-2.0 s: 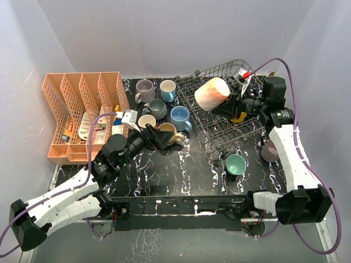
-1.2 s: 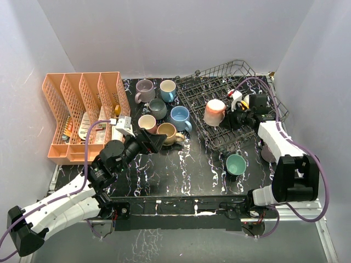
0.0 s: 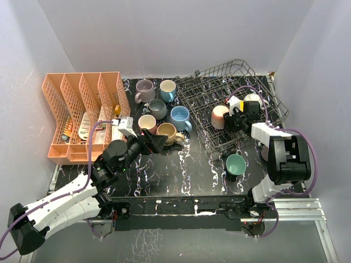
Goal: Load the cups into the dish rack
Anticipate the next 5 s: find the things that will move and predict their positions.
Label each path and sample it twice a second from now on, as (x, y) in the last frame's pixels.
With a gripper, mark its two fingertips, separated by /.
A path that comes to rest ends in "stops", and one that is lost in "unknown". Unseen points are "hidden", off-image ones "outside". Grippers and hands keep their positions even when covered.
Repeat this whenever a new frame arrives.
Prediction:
robot's left gripper: (153, 136)/(166, 136) (153, 136)/(167, 136) (153, 136)/(166, 136) (153, 135)/(167, 135) (153, 136)/(167, 136) (153, 137)/(167, 137) (153, 137)/(167, 137) (153, 137)/(167, 137) (153, 139)/(167, 139) (151, 140)/(170, 142) (165, 135)/(180, 136)
robot's right gripper: (224, 127)/(229, 125) (230, 123)/(236, 120) (234, 119)/(238, 116) (226, 127)/(226, 127) (210, 126)/(211, 125) (217, 122)/(218, 121) (216, 123)/(217, 122) (218, 123)/(219, 122) (221, 126)/(223, 125) (216, 131)/(219, 124) (220, 132)/(224, 125)

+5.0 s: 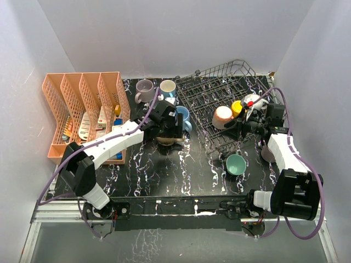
mint green cup: (236, 164) (236, 164) (236, 164) (236, 164) (235, 166) (210, 175) (181, 179) (168, 177) (165, 176) stops
robot's left gripper: (167, 134)/(181, 135) (204, 155)/(215, 157) (217, 160)/(227, 163) (221, 161)/(229, 163) (226, 162)/(226, 163) (204, 168)/(205, 169) (177, 167)/(177, 168) (165, 168)/(166, 169) (161, 160)/(166, 170) (152, 158)/(164, 161) (146, 172)/(156, 170)
robot's right gripper: (220, 132)/(224, 125) (223, 130)/(227, 123) (225, 128)/(230, 122) stops

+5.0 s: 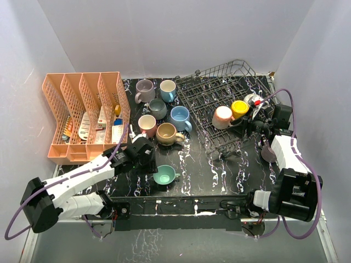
mint green cup: (165, 175) (165, 175) (172, 165) (178, 155) (184, 144) (189, 131) (193, 131) (196, 132) (200, 133) (201, 130) (202, 128)
robot's left gripper: (146, 172)/(156, 171) (153, 173)/(156, 173) (156, 173)/(158, 173) (167, 153)/(168, 154) (178, 132)/(178, 133) (182, 121)/(183, 123) (190, 121)/(191, 122) (193, 120)/(194, 122) (195, 120)/(196, 121) (194, 116)/(197, 125) (170, 123)/(182, 145)
robot's right gripper: (226, 128)/(231, 122) (226, 128)/(231, 122) (226, 128)/(231, 122) (226, 131)/(229, 125) (219, 136)/(220, 129) (208, 143)/(206, 134) (204, 144)/(202, 138) (202, 145)/(201, 142) (202, 147)/(201, 146) (201, 147)/(201, 146) (202, 141)/(202, 140)

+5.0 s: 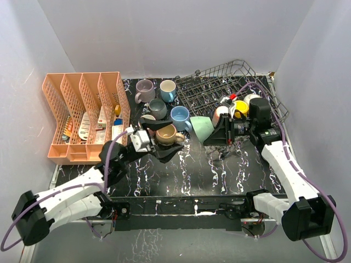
mint green cup: (202, 128) (208, 121) (210, 121) (211, 122) (210, 124) (209, 125) stops
robot's left gripper: (173, 121)/(184, 144) (153, 135)/(168, 144) (150, 140)/(166, 144) (150, 139)/(166, 144) (150, 140)/(166, 144) (149, 142)/(165, 145) (149, 142)/(165, 145) (149, 141)/(165, 145) (149, 141)/(165, 144) (160, 117)/(175, 110) (176, 101)/(188, 86)
robot's right gripper: (203, 142)/(202, 141) (213, 133)/(214, 131) (218, 128)/(220, 127) (218, 130)/(220, 129) (216, 134)/(218, 133) (214, 136)/(216, 135) (212, 134)/(214, 133) (210, 134)/(215, 132) (211, 131)/(217, 128) (220, 130)/(226, 126) (233, 126)/(239, 122)

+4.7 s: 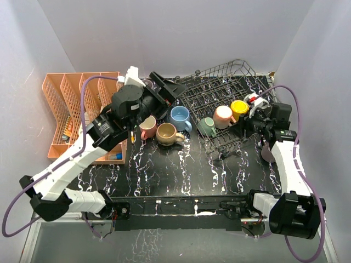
mauve mug with black handle: (273, 150) (273, 150) (273, 150) (273, 150) (273, 150) (273, 150) (273, 150) (273, 151) (273, 151) (279, 142) (267, 133)
robot's left gripper: (173, 101)/(186, 87) (173, 101)/(183, 84) (179, 101)/(189, 85) (171, 112)/(186, 104) (164, 136)/(178, 137) (167, 138)/(181, 139) (168, 138)/(182, 139) (168, 139)/(181, 140) (167, 139)/(181, 140) (166, 138)/(179, 139) (165, 137)/(177, 138)
robot's right gripper: (228, 128)/(233, 124) (235, 127)/(240, 124) (235, 127)/(241, 124) (235, 127)/(241, 124) (248, 118)/(258, 114) (279, 129)/(291, 127) (279, 143)/(291, 140) (276, 148)/(284, 146) (278, 149)/(281, 149) (286, 141)/(288, 141) (284, 125)/(286, 124)

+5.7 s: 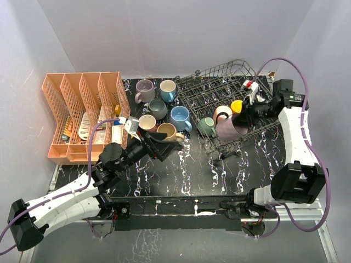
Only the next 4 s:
mauve mug with black handle: (231, 127) (221, 136) (214, 143) (213, 143) (212, 143) (210, 145) (207, 149) (192, 156) (177, 162)
robot's left gripper: (167, 134)/(178, 142) (175, 130)/(185, 141) (188, 126)/(198, 137) (200, 126)/(205, 132) (203, 127)/(206, 132) (202, 133)/(204, 136) (199, 138)/(200, 139) (186, 145)/(187, 146) (179, 153)/(180, 155)
robot's right gripper: (231, 123)/(232, 122) (217, 133)/(218, 132) (211, 138)/(211, 136) (209, 138)/(209, 137) (208, 138)/(208, 137) (208, 138)/(208, 137) (207, 140)/(207, 137) (208, 142)/(209, 134) (208, 147)/(209, 138)

